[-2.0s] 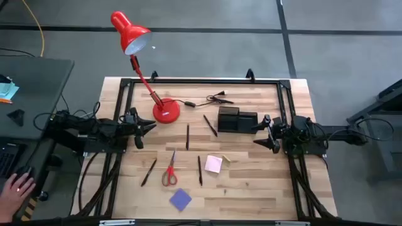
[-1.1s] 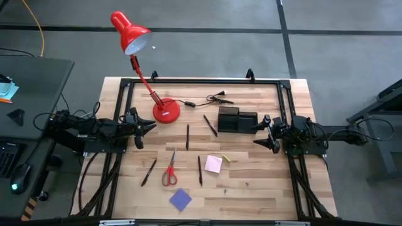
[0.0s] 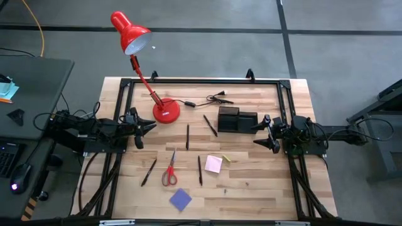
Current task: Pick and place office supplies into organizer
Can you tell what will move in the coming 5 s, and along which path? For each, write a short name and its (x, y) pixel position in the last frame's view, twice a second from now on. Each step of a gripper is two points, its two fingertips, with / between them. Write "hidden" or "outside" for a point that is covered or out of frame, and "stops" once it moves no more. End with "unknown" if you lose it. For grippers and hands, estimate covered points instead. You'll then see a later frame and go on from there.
robot's right gripper: (252, 141)/(249, 129) (252, 141)/(249, 129) (252, 140)/(250, 126) (254, 118)/(255, 110) (253, 115)/(256, 110) (252, 128)/(253, 120) (242, 156)/(248, 143) (238, 179)/(244, 165) (235, 187)/(240, 173) (230, 185)/(236, 173) (228, 180)/(235, 170)

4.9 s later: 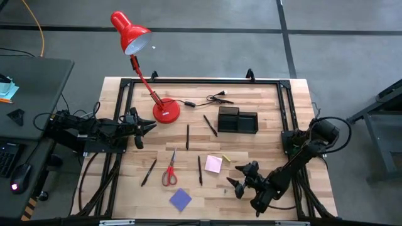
robot's right gripper: (227, 178)/(234, 168) (233, 181)/(240, 172) (240, 177)/(249, 169) (241, 181)/(251, 173) (242, 186)/(251, 177) (242, 187)/(249, 179) (243, 186)/(247, 181) (244, 185)/(246, 183) (241, 180)/(242, 180) (234, 168)/(234, 168) (233, 153)/(234, 153)

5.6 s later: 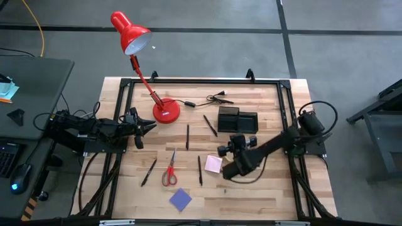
robot's right gripper: (230, 135)/(230, 135) (226, 128)/(226, 128) (223, 124)/(223, 124) (224, 124)/(225, 124) (223, 130)/(225, 129) (218, 154)/(220, 152) (221, 174)/(223, 172) (225, 186)/(229, 181) (222, 192)/(228, 187) stops

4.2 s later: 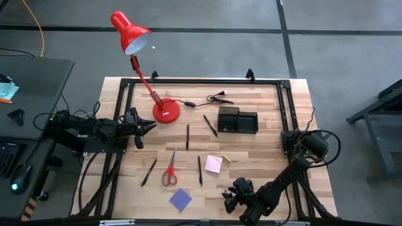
robot's right gripper: (222, 194)/(227, 189) (223, 194)/(228, 190) (222, 193)/(227, 189) (223, 192)/(225, 191) (222, 185)/(222, 185) (216, 164)/(216, 164) (220, 143)/(220, 143) (223, 129)/(223, 129) (225, 126)/(225, 126) (226, 123)/(227, 123) (225, 123)/(228, 122)

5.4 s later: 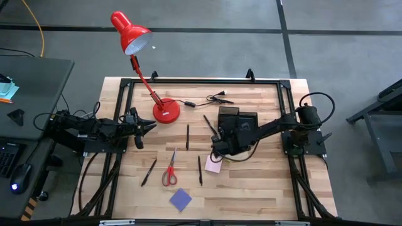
yellow eraser: (226, 159) hidden hidden (226, 159) (226, 159) (226, 159) (226, 157) (225, 154) (224, 151) (221, 141) hidden
robot's right gripper: (223, 130)/(227, 128) (216, 155)/(220, 152) (210, 165)/(212, 161) (224, 155)/(227, 153) (222, 158)/(228, 153) (222, 160)/(227, 155) (222, 160)/(227, 155) (225, 158)/(225, 158) (224, 153)/(224, 153) (220, 139)/(220, 139) (226, 130)/(227, 129)

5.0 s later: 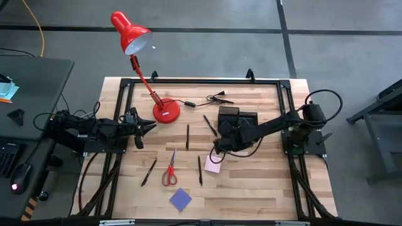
robot's right gripper: (226, 130)/(227, 129) (227, 124)/(228, 124) (227, 123)/(229, 122) (226, 123)/(229, 121) (226, 126)/(232, 121) (223, 127)/(231, 122) (220, 127)/(228, 123) (224, 125)/(232, 122) (220, 140)/(226, 136) (216, 167)/(219, 159) (213, 168)/(217, 157)

